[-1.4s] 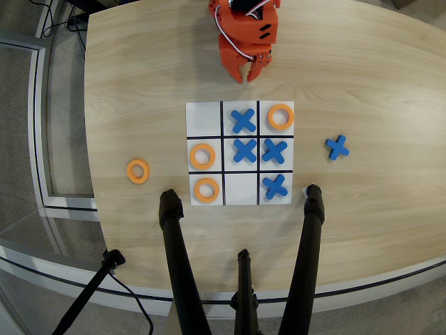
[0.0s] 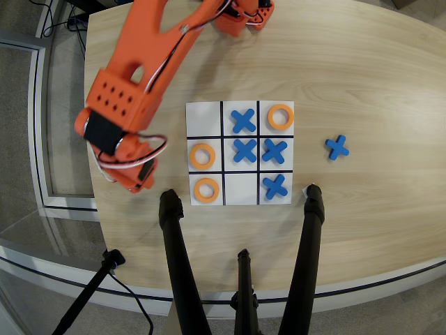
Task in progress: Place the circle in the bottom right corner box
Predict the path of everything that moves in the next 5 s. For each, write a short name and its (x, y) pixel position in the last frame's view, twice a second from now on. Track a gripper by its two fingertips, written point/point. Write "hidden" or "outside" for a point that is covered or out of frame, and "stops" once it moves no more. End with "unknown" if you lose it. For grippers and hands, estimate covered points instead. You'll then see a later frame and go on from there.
orange ring: hidden hidden (138, 171) hidden hidden (163, 127) (187, 123) (205, 121) hidden hidden hidden
gripper: (134, 172)/(144, 181) (135, 168)/(143, 176) (139, 174)/(147, 181) (141, 174)/(150, 180) (150, 136)/(158, 143) (163, 122)/(165, 124) (180, 132)/(182, 133) (216, 126)/(218, 127) (213, 123)/(215, 124) (213, 120)/(215, 121) (209, 123)/(212, 124)

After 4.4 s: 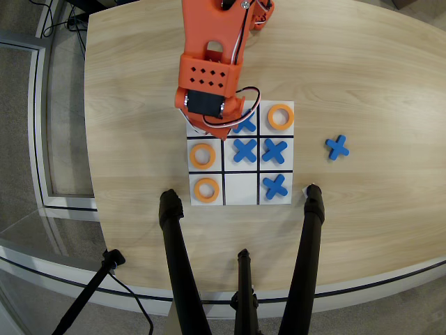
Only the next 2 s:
gripper: (212, 120)/(214, 121) (211, 122)/(213, 124) (207, 128)/(212, 130) (217, 112)/(224, 114) (231, 81)/(231, 81)

